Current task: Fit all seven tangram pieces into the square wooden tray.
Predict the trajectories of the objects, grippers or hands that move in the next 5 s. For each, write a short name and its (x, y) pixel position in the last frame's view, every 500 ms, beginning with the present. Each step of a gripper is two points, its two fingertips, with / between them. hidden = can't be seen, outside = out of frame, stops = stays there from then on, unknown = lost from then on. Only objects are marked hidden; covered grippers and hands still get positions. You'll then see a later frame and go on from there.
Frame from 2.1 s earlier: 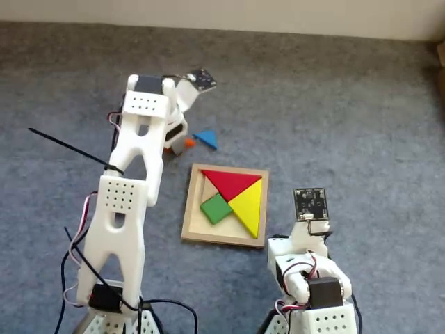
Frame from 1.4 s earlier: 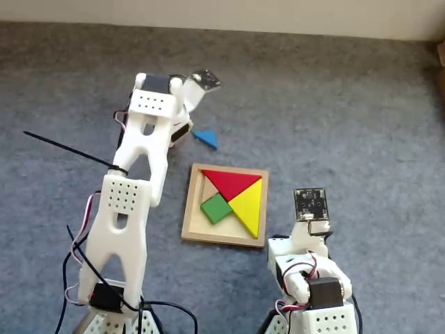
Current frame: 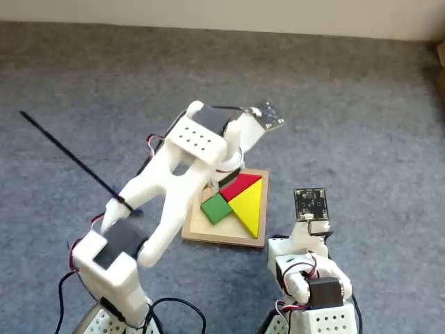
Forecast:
orange parallelogram piece: (202, 181) (207, 199) (213, 217) (216, 224) (218, 224) (222, 225) (231, 228) stops
left gripper: (208, 179)/(215, 189) (211, 196)/(218, 206) (215, 212)/(222, 222) (215, 216)/(221, 225) (213, 212)/(218, 218) (213, 212)/(217, 216) (216, 223)/(220, 226) (211, 217)/(214, 221) (207, 205)/(211, 209) (202, 197)/(205, 201) (202, 204)/(206, 208)

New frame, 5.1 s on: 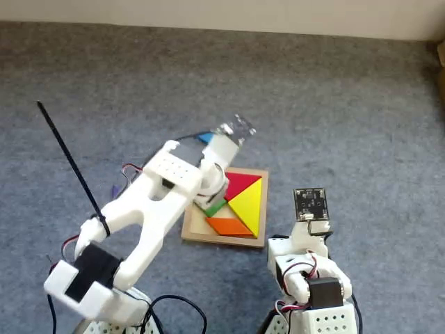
small blue triangle piece: (207, 138) (207, 138) (207, 138) (207, 138) (207, 138) (207, 138) (207, 138) (207, 138) (202, 140) (195, 143) (181, 155)
left gripper: (202, 206)/(207, 210) (211, 219)/(215, 223) (219, 230)/(223, 234) (214, 228)/(218, 232) (204, 204)/(210, 206) (205, 170)/(217, 169) (206, 143)/(222, 139) (206, 143)/(222, 141) (201, 140)/(216, 140) (194, 138)/(207, 138) (181, 149)/(193, 153)

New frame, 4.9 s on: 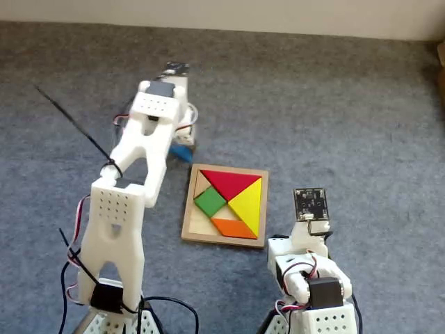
small blue triangle piece: (182, 152) (179, 163) (189, 179) (203, 191) (217, 197) (224, 200) (225, 200) (226, 201) stops
left gripper: (181, 146)/(194, 149) (180, 157)/(191, 163) (191, 173)/(202, 180) (205, 185)/(216, 192) (217, 192)/(230, 197) (224, 196)/(236, 199) (224, 196)/(243, 200) (223, 194)/(247, 201) (212, 180)/(233, 184) (194, 178)/(205, 180) (204, 189)/(212, 190)

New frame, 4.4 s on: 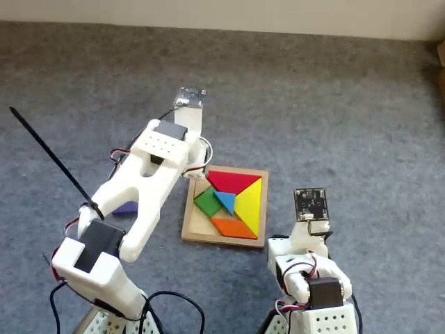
left gripper: (193, 177)/(204, 178) (202, 187)/(211, 189) (212, 198)/(219, 199) (213, 206)/(219, 206) (210, 212)/(216, 212) (212, 203)/(217, 203) (217, 202)/(223, 202) (224, 200)/(229, 200) (216, 191)/(221, 193) (222, 204)/(228, 205) (227, 212)/(233, 213)

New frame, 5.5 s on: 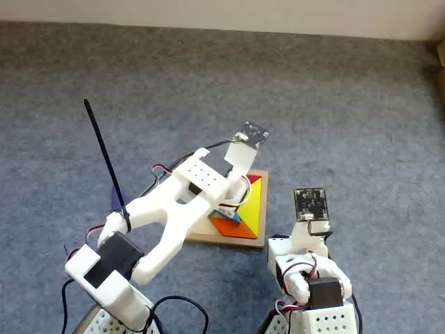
left gripper: (228, 216)/(234, 216) (223, 221)/(228, 221) (224, 225)/(229, 225) (230, 230)/(235, 230) (233, 234)/(238, 234) (228, 234)/(233, 234) (210, 219)/(216, 219) (156, 216)/(163, 217) (125, 220)/(133, 222) (117, 218)/(134, 225) (120, 214)/(143, 217)

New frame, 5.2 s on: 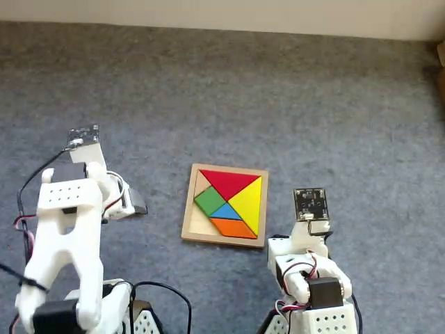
purple triangle piece: hidden hidden hidden (125, 202) (123, 200) (130, 200) (164, 206) (180, 210) (192, 214) (198, 218) (195, 223)
left gripper: (122, 212)/(147, 212) (123, 207)/(143, 208) (124, 202)/(140, 203) (124, 197)/(138, 200) (124, 193)/(137, 199) (133, 191)/(145, 198) (166, 197)/(178, 204) (182, 202)/(194, 208) (194, 206)/(205, 212) (200, 210)/(213, 216) (200, 213)/(213, 221)

